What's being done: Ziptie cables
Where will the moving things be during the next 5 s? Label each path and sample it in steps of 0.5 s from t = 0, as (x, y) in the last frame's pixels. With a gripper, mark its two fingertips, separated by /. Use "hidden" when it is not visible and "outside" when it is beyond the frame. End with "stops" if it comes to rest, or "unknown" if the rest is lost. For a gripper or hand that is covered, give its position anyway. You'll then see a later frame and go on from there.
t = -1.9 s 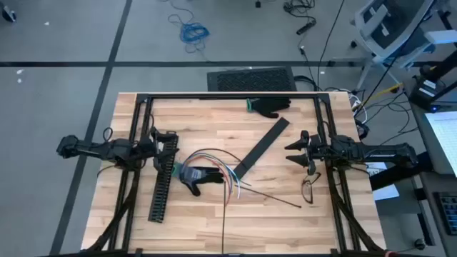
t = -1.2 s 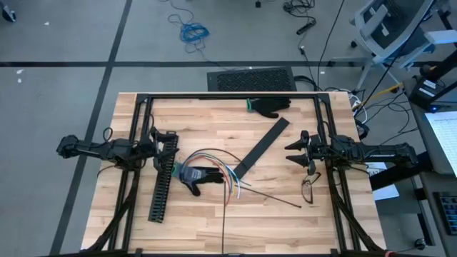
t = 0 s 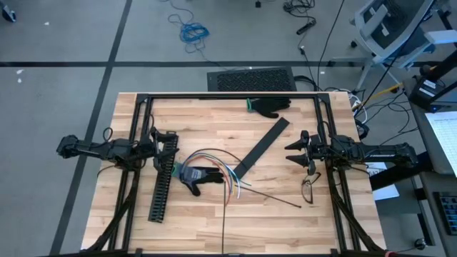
robot's right gripper: (285, 156)/(284, 148) (285, 156)/(284, 148) (285, 156)/(284, 148) (285, 156)/(284, 148) (285, 156)/(284, 148) (285, 156)/(284, 148) (285, 156)/(284, 148) (285, 156)/(284, 148) (285, 156)/(284, 148) (294, 140)/(292, 133) (296, 145)/(294, 138)

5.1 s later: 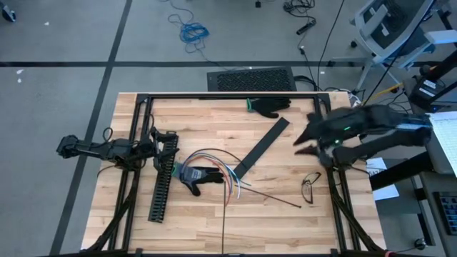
robot's left gripper: (179, 138)/(181, 151) (179, 138)/(181, 151) (179, 138)/(181, 151) (179, 138)/(181, 151) (177, 134)/(180, 146) (180, 141)/(180, 146) (202, 159)/(202, 159) (223, 185)/(223, 185) (226, 195)/(226, 195) (225, 196)/(225, 196) (219, 184)/(219, 184)
robot's right gripper: (294, 154)/(293, 147) (282, 197)/(284, 190) (286, 205)/(289, 199) (285, 208)/(288, 202) (282, 209)/(286, 204) (279, 203)/(282, 197) (276, 178)/(276, 177) (275, 150)/(275, 150) (285, 139)/(285, 139) stops

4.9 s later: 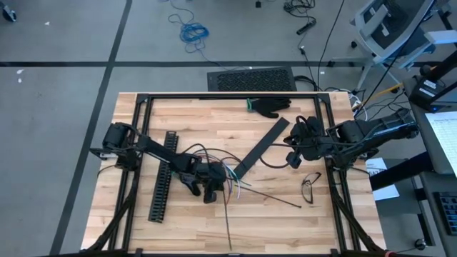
black zip tie: (226, 215) (216, 197) (206, 179) (200, 168) stops
bundle of coloured cables: (216, 168) (215, 161) (214, 154) (213, 149) stops
grey and black work glove: (197, 176) (196, 170) (195, 163) (195, 159) stops
flat black plastic strip: (260, 148) (261, 143) (262, 137) stops
robot's left gripper: (220, 188)/(220, 188) (215, 170)/(215, 170) (207, 147)/(207, 147) (217, 156)/(218, 159) (227, 155)/(228, 163) stops
robot's right gripper: (285, 139)/(285, 139) (285, 139)/(285, 139) (285, 139)/(285, 139) (284, 142)/(284, 142) (297, 195)/(298, 188) (295, 210)/(301, 201) (294, 206)/(298, 196) (295, 205)/(299, 196) (297, 206)/(298, 202) (298, 206)/(298, 205) (294, 200)/(294, 200)

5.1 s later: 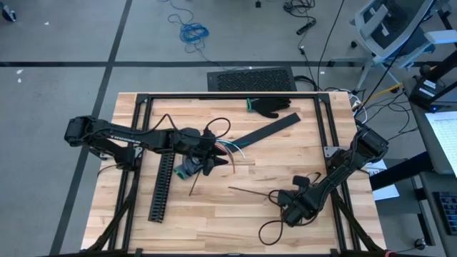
black zip tie: (262, 194) (249, 187) (244, 183) (242, 181) (241, 180) (241, 180) (241, 180) (241, 180) (242, 180) (244, 184) (239, 197)
robot's left gripper: (226, 154)/(228, 162) (226, 155)/(227, 162) (215, 151)/(216, 159) (201, 130)/(203, 139) (194, 129)/(197, 138) (193, 131)/(196, 140) (193, 129)/(196, 137) stops
robot's right gripper: (292, 199)/(292, 199) (279, 189)/(279, 189) (273, 183)/(273, 183) (268, 175)/(268, 175) (275, 191)/(276, 190) (274, 190)/(280, 183) (271, 190)/(276, 182) (269, 191)/(273, 185) (271, 192)/(272, 191) (271, 195)/(271, 195) (274, 201)/(275, 200)

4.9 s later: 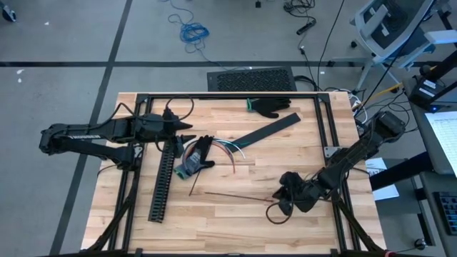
robot's right gripper: (273, 196)/(273, 196) (272, 203)/(275, 194) (271, 203)/(273, 197) (271, 204)/(271, 203) (268, 196)/(268, 196) (275, 198)/(275, 197) (275, 203)/(277, 193) (273, 200)/(275, 194) (273, 202)/(274, 200) (274, 206)/(275, 200) (277, 206)/(277, 202)

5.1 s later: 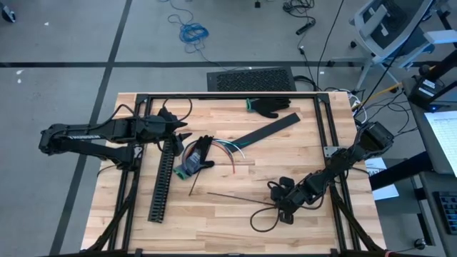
black zip tie: (241, 198) (241, 204) (242, 213) (242, 213) (242, 213) (242, 213) (242, 213) (242, 212) (241, 206) (240, 201) (240, 198)
robot's right gripper: (278, 205)/(278, 204) (277, 204)/(277, 204) (272, 192)/(272, 192) (272, 195)/(272, 193) (271, 199)/(272, 191) (270, 199)/(271, 192) (269, 200)/(269, 196) (272, 202)/(273, 195) (274, 201)/(274, 197) (270, 199)/(270, 199) (263, 186)/(263, 186)

